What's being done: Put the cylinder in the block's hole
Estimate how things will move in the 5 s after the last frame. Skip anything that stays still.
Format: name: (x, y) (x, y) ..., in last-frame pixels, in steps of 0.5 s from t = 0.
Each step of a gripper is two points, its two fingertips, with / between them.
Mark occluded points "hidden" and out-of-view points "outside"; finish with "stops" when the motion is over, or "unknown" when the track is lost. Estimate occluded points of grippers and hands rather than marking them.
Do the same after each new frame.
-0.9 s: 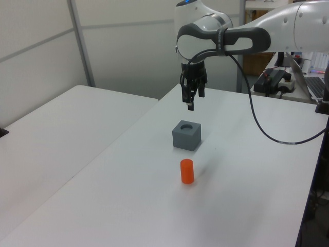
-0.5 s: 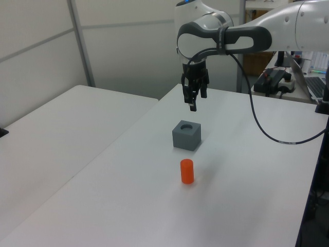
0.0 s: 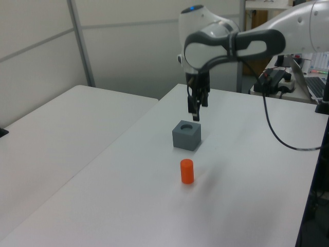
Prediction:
orange cylinder: (187, 171) (187, 171) (187, 171) (187, 172) (184, 133) (184, 111) (185, 115) (188, 121) stops
gripper: (205, 107)/(197, 120) (200, 139)/(195, 154) (191, 156)/(187, 172) (189, 164)/(187, 174) (180, 131)/(177, 139) (189, 107)/(184, 113) (189, 111)/(184, 117) (193, 114)/(188, 121) (194, 113)/(187, 121) (197, 104)/(187, 116) (205, 96)/(195, 106)

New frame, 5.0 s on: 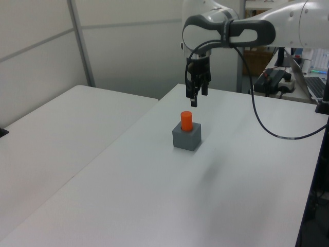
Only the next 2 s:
gripper: (205, 96)/(195, 106) (201, 98)/(191, 109) (198, 100)/(188, 111) stops

